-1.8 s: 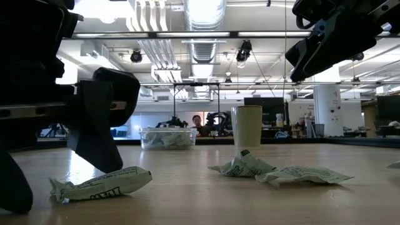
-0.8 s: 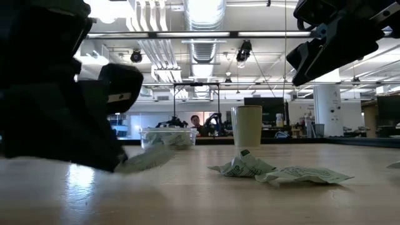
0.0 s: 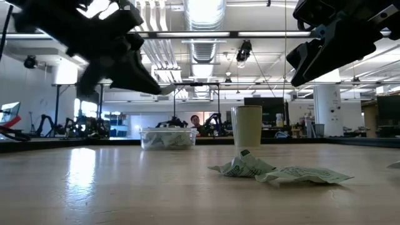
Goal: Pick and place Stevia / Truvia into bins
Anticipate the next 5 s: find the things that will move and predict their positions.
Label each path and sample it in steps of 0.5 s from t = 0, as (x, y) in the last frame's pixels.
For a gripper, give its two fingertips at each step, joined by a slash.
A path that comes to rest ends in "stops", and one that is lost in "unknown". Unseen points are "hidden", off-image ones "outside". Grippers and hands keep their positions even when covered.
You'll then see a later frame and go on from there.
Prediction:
rolled green sweetener packet: (166, 90) (167, 105) (161, 128) (162, 130) stops
robot's left gripper: (157, 92)/(157, 92) (161, 105)/(161, 105) (156, 125)/(156, 125) (155, 129)/(155, 129) (155, 124)/(156, 128) (152, 104)/(152, 106) (148, 76)/(138, 72) (145, 68)/(131, 65) (147, 71)/(133, 68) stops
robot's right gripper: (305, 79)/(295, 84) (305, 79)/(295, 84) (306, 80)/(296, 85) (308, 84)/(298, 89) (308, 84)/(298, 89) (309, 86)/(298, 91) (357, 109)/(338, 117) outside outside outside outside

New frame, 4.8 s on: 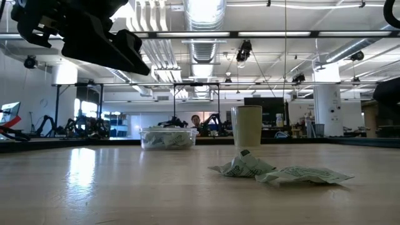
pale green sweetener packet: hidden hidden (334, 41) (256, 53) (213, 54) (179, 79) (176, 103) (183, 117) (177, 131) stops
robot's left gripper: (146, 72)/(132, 69) (146, 72)/(132, 69) (146, 72)/(132, 69) (146, 74)/(132, 71) (146, 75)/(133, 73) (145, 76)/(132, 74) (144, 77)/(131, 76) (144, 78)/(130, 76) (144, 78)/(130, 76) (143, 79)/(130, 77) (154, 66)/(141, 61)
robot's right gripper: outside outside (325, 40)/(325, 40) (250, 56)/(250, 56) (211, 47)/(211, 47) (178, 79)/(178, 79) (172, 103)/(172, 103) (180, 116)/(180, 116) (176, 117)/(180, 117) (194, 89)/(196, 90) (270, 64)/(265, 67)

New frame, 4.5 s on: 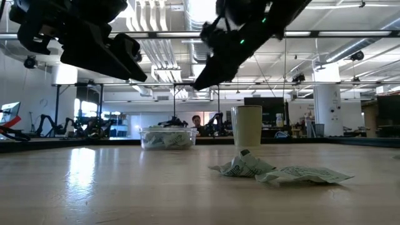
crumpled green sweetener packet: (243, 166) (243, 166) (243, 166) (243, 166) (247, 165) (230, 141) (177, 103) (134, 76) (156, 86) (167, 110) (172, 127)
robot's left gripper: (143, 79)/(130, 77) (154, 66)/(141, 61) (199, 90)/(179, 89) (237, 144)/(215, 149) (236, 165)/(224, 172) (226, 155)/(225, 156) (155, 107)/(155, 107) (125, 75)/(125, 75) (150, 83)/(150, 83) (169, 110)/(169, 110) (164, 111)/(167, 112)
robot's right gripper: (194, 89)/(196, 90) (270, 64)/(265, 67) (317, 84)/(312, 87) (318, 86)/(313, 88) (317, 86)/(313, 88) (318, 87)/(313, 89) (307, 83)/(302, 85) (296, 77)/(292, 79) (295, 76)/(291, 77) (296, 77)/(292, 78) (298, 80)/(294, 82)

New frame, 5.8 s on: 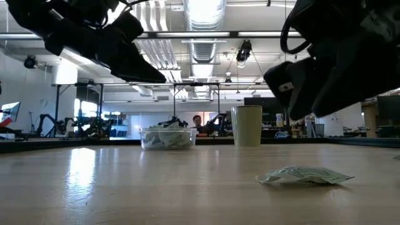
flat green sweetener packet: (304, 175) (304, 175) (303, 175) (302, 174) (301, 173) (286, 153) (250, 117) (202, 94) (188, 92) (182, 98) (173, 118)
robot's left gripper: (164, 81)/(163, 79) (162, 83)/(161, 81) (162, 83)/(161, 81) (161, 86)/(160, 84) (161, 86)/(160, 84) (161, 86)/(160, 84) (161, 85)/(160, 83) (156, 93)/(155, 92) (135, 99)/(134, 100) (134, 92)/(132, 93) (133, 93)/(132, 93)
robot's right gripper: (312, 113)/(293, 116) (311, 125)/(277, 131) (319, 143)/(285, 147) (328, 140)/(290, 142) (325, 176)/(287, 173) (310, 174)/(300, 173) (264, 117)/(263, 117) (210, 97)/(210, 97) (196, 97)/(196, 97) (189, 99)/(189, 99) (179, 121)/(179, 121)

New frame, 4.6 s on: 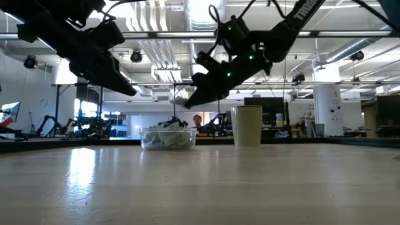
flat green sweetener packet: (180, 103) (171, 122) (170, 125) stops
wrinkled green sweetener packet: (398, 157) (398, 157) (398, 157) (398, 157) (398, 157) (398, 157) (397, 160) (396, 167) (371, 158) (339, 146) (307, 134)
robot's right gripper: (186, 105)/(186, 105) (178, 124)/(178, 124) (174, 124)/(175, 124) (185, 95)/(187, 96) (277, 71)/(270, 77) outside/(382, 104) outside/(397, 134) outside outside (356, 87)/(351, 88) (308, 126)/(306, 125)

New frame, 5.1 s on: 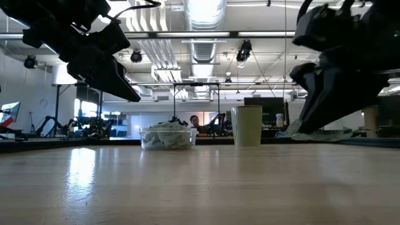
wrinkled green sweetener packet: (301, 132) (302, 152) (303, 157) (299, 157) (253, 126) (208, 98) (182, 102) (169, 121) (169, 127) stops
curled green sweetener packet: (331, 136) (338, 152) (338, 155) stops
robot's right gripper: (303, 130)/(302, 129) (308, 150)/(300, 147) (305, 151)/(297, 147) (301, 159)/(296, 156) (263, 125)/(263, 125) (208, 94)/(208, 94) (184, 99)/(185, 99) (176, 129)/(176, 129) (179, 134)/(180, 134) (175, 133)/(178, 133) (173, 119)/(177, 119)

